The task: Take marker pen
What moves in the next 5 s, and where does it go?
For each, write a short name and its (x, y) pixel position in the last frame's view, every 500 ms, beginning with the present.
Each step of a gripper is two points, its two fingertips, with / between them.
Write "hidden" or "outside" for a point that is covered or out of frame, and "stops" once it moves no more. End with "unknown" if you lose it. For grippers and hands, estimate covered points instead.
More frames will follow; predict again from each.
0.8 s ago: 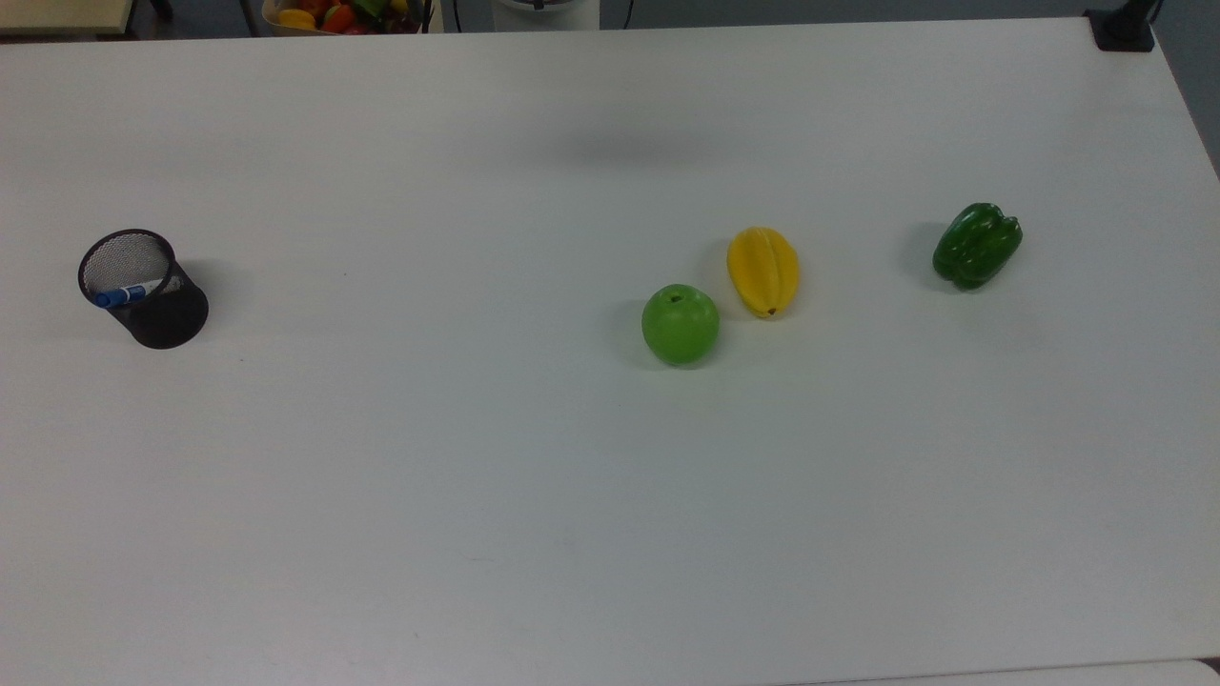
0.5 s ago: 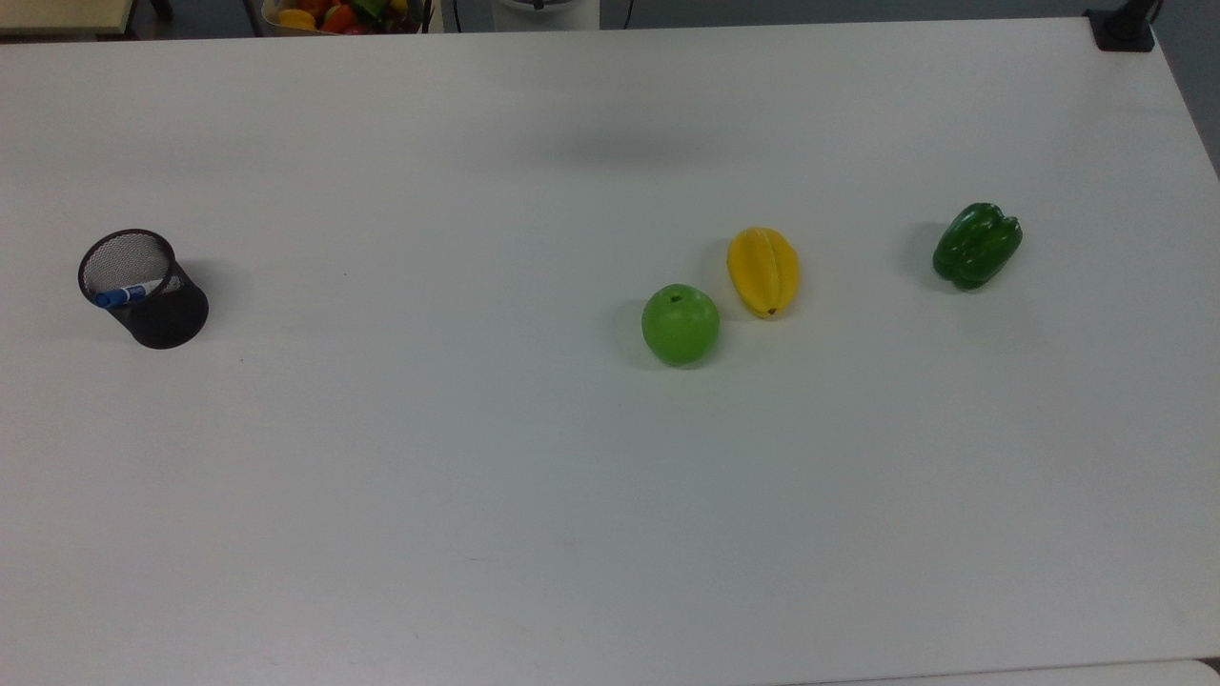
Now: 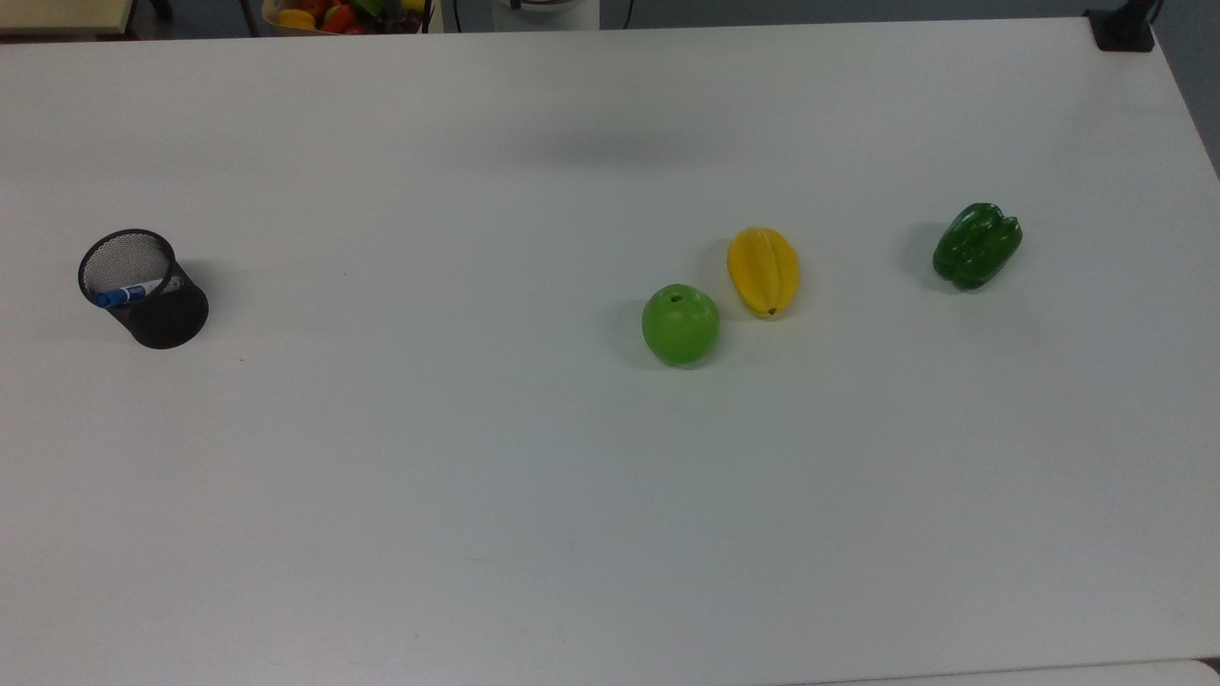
blue and white marker pen: (143, 292) (143, 292) (143, 292) (143, 292) (143, 292) (143, 292) (143, 292) (144, 290) (129, 285) (78, 248) (136, 163)
gripper: (399, 17)/(509, 8) (272, 6)/(382, 1) (106, 80)/(215, 97) (33, 179)/(129, 209) (36, 242)/(128, 276) (63, 290)/(137, 318) (94, 314)/(128, 327) (102, 318)/(120, 325) (91, 315)/(109, 322) (29, 270)/(48, 278) (39, 177)/(59, 183)

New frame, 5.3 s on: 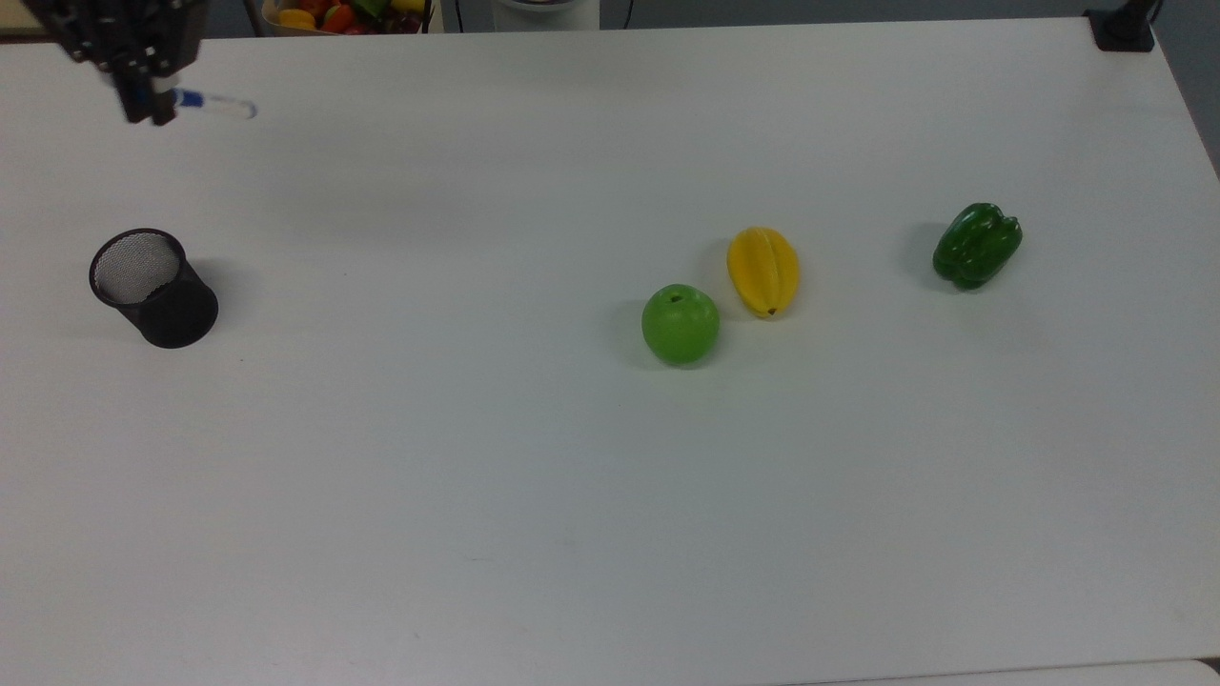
blue and white marker pen: (193, 99) (369, 63) (490, 97) (568, 128) (579, 160) (574, 185) (572, 207) (572, 219) stops
gripper: (141, 121)/(162, 124) (329, 92)/(349, 92) (468, 133)/(487, 133) (557, 188)/(575, 188) (576, 227)/(593, 227) (570, 259)/(587, 259) (564, 263)/(583, 263) (542, 261)/(605, 259) (506, 179)/(599, 182) (464, 18)/(566, 31) outside

